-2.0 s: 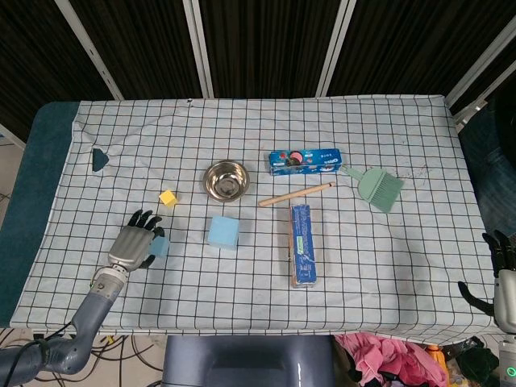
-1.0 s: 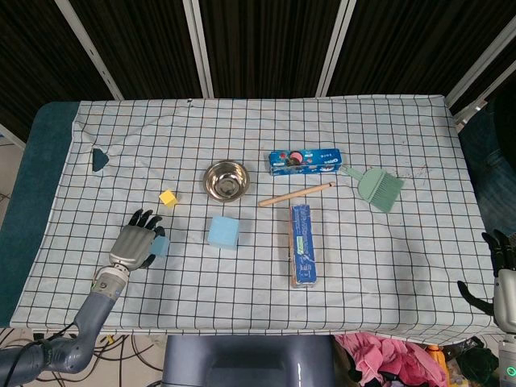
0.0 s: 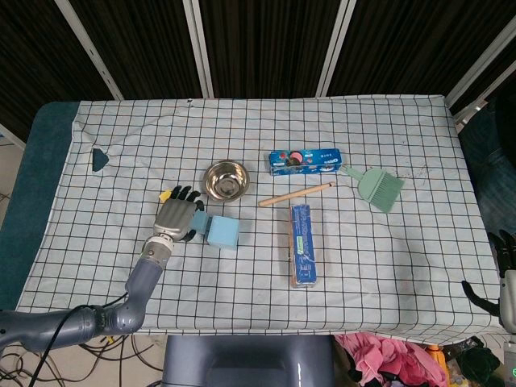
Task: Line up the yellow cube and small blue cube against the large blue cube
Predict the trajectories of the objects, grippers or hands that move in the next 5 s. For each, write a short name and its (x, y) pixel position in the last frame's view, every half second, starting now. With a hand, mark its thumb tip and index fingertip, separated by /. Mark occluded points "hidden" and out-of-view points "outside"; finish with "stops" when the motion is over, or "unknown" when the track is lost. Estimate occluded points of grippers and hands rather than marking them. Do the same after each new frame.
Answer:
left robot hand: (194, 231)/(202, 210) (200, 235)/(209, 215) (202, 239)/(211, 218) (202, 246)/(216, 204) (172, 228)/(183, 185) (157, 206)/(169, 171) (160, 207)/(172, 177) (164, 205)/(174, 183) (167, 206)/(174, 189) (166, 206)/(172, 190) (163, 206)/(169, 190)

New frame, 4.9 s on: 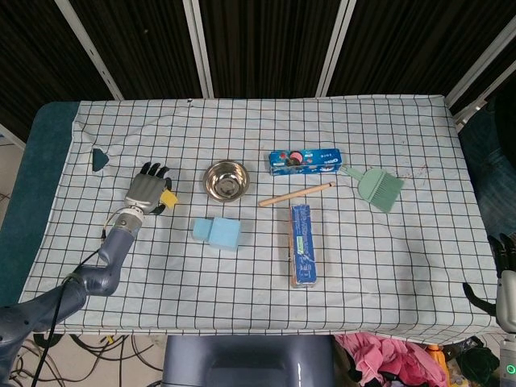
yellow cube: (168, 198) (165, 201) (166, 203) (169, 214) (163, 225) (176, 226) (182, 225) (186, 225) (190, 226) stops
left robot hand: (164, 206)/(169, 189) (160, 206)/(166, 191) (160, 207)/(167, 193) (163, 219)/(169, 204) (158, 230)/(162, 215) (171, 232)/(174, 218) (177, 232)/(179, 217) (183, 232)/(185, 217) (187, 234)/(189, 218) (187, 235)/(189, 208) (174, 242)/(180, 210)
right robot hand: (464, 283)/(489, 236) (464, 283)/(490, 237) (465, 283)/(491, 237) (467, 283)/(493, 236) (468, 284)/(495, 237) (470, 283)/(497, 236) stops

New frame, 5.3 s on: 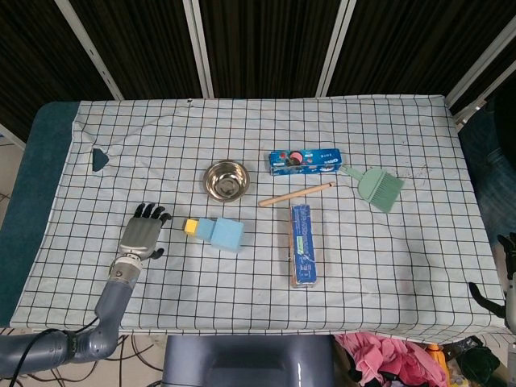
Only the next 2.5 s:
left robot hand: (162, 250)/(171, 219) (171, 252)/(179, 222) (177, 255)/(185, 224) (180, 256)/(188, 225) (173, 250)/(181, 215) (160, 241)/(169, 201)

